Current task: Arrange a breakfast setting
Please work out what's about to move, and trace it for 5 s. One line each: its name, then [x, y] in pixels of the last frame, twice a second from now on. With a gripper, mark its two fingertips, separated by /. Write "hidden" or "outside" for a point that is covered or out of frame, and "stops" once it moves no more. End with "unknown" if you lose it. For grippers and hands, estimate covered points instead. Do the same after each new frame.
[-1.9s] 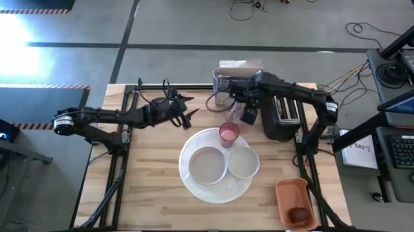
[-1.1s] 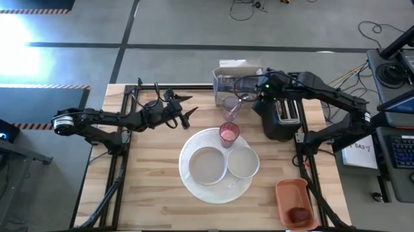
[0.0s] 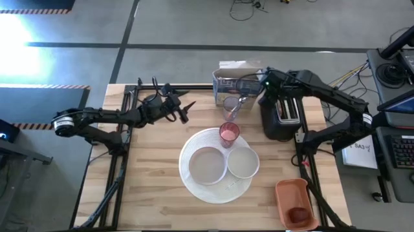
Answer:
blue cereal box: [237, 87] [237, 87] [237, 87] [237, 87] [237, 87] [236, 85] [236, 85] [235, 83] [233, 79] [217, 79] [191, 87]
robot's left gripper: [191, 92]/[196, 101] [190, 90]/[195, 99] [192, 87]/[195, 96] [206, 83]/[209, 91] [208, 81]/[210, 88] [214, 79]/[215, 86] [219, 81]/[219, 89] [223, 82]/[223, 84] [220, 77]/[220, 77] [207, 75]/[207, 75] [180, 84]/[180, 84]
robot's right gripper: [268, 95]/[274, 89] [261, 97]/[268, 87] [262, 96]/[271, 86] [261, 94]/[269, 84] [258, 89]/[265, 79] [252, 93]/[258, 83] stops

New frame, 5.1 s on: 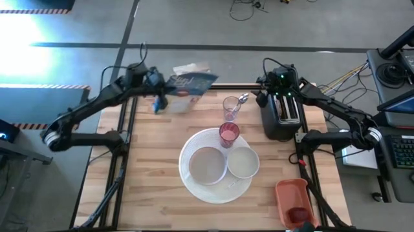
blue cereal box: [185, 90] [178, 111] [179, 111] [180, 111] [180, 112] [185, 105] [188, 97] [189, 88] [191, 87] [194, 89] [197, 91]
robot's left gripper: [176, 88]/[176, 88] [170, 112]/[170, 112] [163, 121]/[163, 121] [166, 116]/[166, 116] [169, 121]/[169, 121] [175, 110]/[175, 110] [175, 102]/[175, 102] [173, 88]/[173, 88] [172, 88]/[172, 88] [172, 91]/[172, 91] [177, 90]/[177, 90]
robot's right gripper: [250, 91]/[256, 82] [250, 91]/[256, 83] [248, 84]/[254, 77] [234, 100]/[235, 90] [231, 97]/[238, 88] [223, 102]/[229, 94] [222, 106]/[226, 98] [219, 102]/[224, 93] [217, 104]/[220, 92] [217, 112]/[217, 98] [217, 110]/[217, 96]

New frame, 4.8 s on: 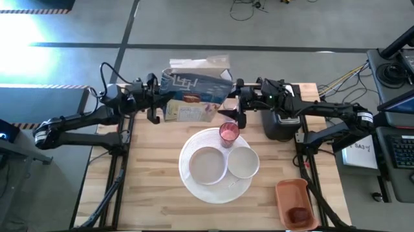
blue cereal box: [196, 90] [199, 92] [202, 94] [205, 96] [210, 96] [215, 99] [215, 100] [219, 100] [231, 122] [247, 160] [260, 178]
robot's left gripper: [176, 91]/[176, 91] [180, 97]/[180, 97] [176, 98]/[176, 98] [180, 99]/[180, 99] [184, 95]/[184, 95] [187, 96]/[187, 96] [186, 103]/[185, 107] [171, 109]/[170, 116] [167, 108]/[169, 115] [162, 99]/[166, 104] [165, 94]/[169, 100]
robot's right gripper: [217, 111]/[217, 97] [217, 108]/[217, 94] [221, 106]/[222, 91] [218, 110]/[218, 96] [217, 115]/[217, 100] [217, 114]/[216, 105] [219, 116]/[219, 109] [228, 115]/[229, 111] [240, 129]/[243, 125] [258, 178]/[263, 172] [278, 207]/[285, 202]

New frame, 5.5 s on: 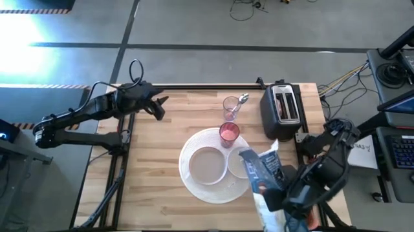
blue cereal box: [272, 191] [271, 190] [270, 189] [266, 187] [264, 184] [260, 182] [261, 181] [269, 181] [272, 179] [270, 178] [268, 176]
robot's left gripper: [164, 91]/[168, 96] [161, 87]/[166, 93] [157, 82]/[161, 88] [156, 81]/[160, 86] [156, 84]/[161, 89] [157, 85]/[161, 91] [157, 86]/[161, 91] [157, 86]/[161, 91] [157, 86]/[161, 91] [161, 87]/[165, 93] [161, 87]/[165, 92]
robot's right gripper: [277, 205]/[286, 203] [271, 200]/[280, 199] [266, 194]/[276, 194] [265, 192]/[275, 191] [263, 188]/[272, 188] [260, 185]/[269, 184] [261, 184]/[270, 183] [268, 183]/[277, 182] [272, 180]/[280, 180] [269, 178]/[277, 177] [269, 176]/[277, 176]

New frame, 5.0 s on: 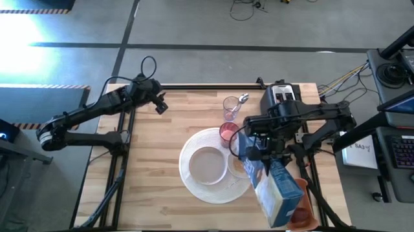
blue cereal box: [268, 176] [268, 176] [268, 175] [271, 177] [274, 177] [274, 172] [273, 167] [277, 168] [265, 156] [242, 134] [223, 114]
robot's left gripper: [161, 87]/[165, 92] [161, 87]/[165, 92] [160, 87]/[165, 93] [160, 88]/[164, 93] [159, 88]/[163, 93] [158, 88]/[162, 93] [157, 88]/[161, 93] [156, 87]/[161, 92] [165, 93]/[168, 98] [178, 113]/[176, 120] [184, 105]/[183, 112]
robot's right gripper: [269, 176]/[277, 176] [267, 175]/[275, 175] [268, 176]/[276, 176] [272, 178]/[280, 177] [273, 177]/[281, 176] [274, 175]/[282, 174] [276, 172]/[283, 170] [283, 177]/[290, 176] [280, 176]/[285, 172] [259, 137]/[262, 130] [247, 131]/[248, 123]

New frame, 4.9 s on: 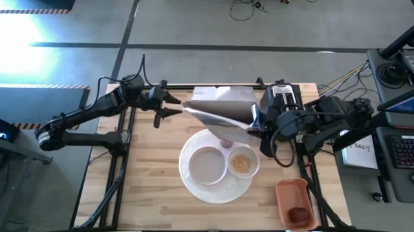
blue cereal box: [224, 115] [216, 110] [207, 92] [208, 92] [208, 94] [202, 98] [197, 100] [195, 101] [199, 92] [183, 83] [153, 77]
robot's left gripper: [183, 104]/[182, 111] [190, 104]/[188, 114] [191, 97]/[189, 111] [190, 92]/[190, 107] [188, 88]/[189, 103] [188, 95]/[185, 111] [190, 99]/[186, 114] [193, 106]/[193, 109] [194, 102]/[193, 105] [170, 81]/[172, 83] [148, 90]/[150, 90]
robot's right gripper: [248, 132]/[249, 124] [241, 126]/[244, 119] [230, 113]/[232, 106] [233, 111]/[236, 103] [233, 112]/[235, 105] [230, 114]/[232, 107] [224, 117]/[226, 109] [222, 118]/[224, 111] [228, 111]/[233, 99] [232, 112]/[239, 97] [233, 112]/[240, 98]

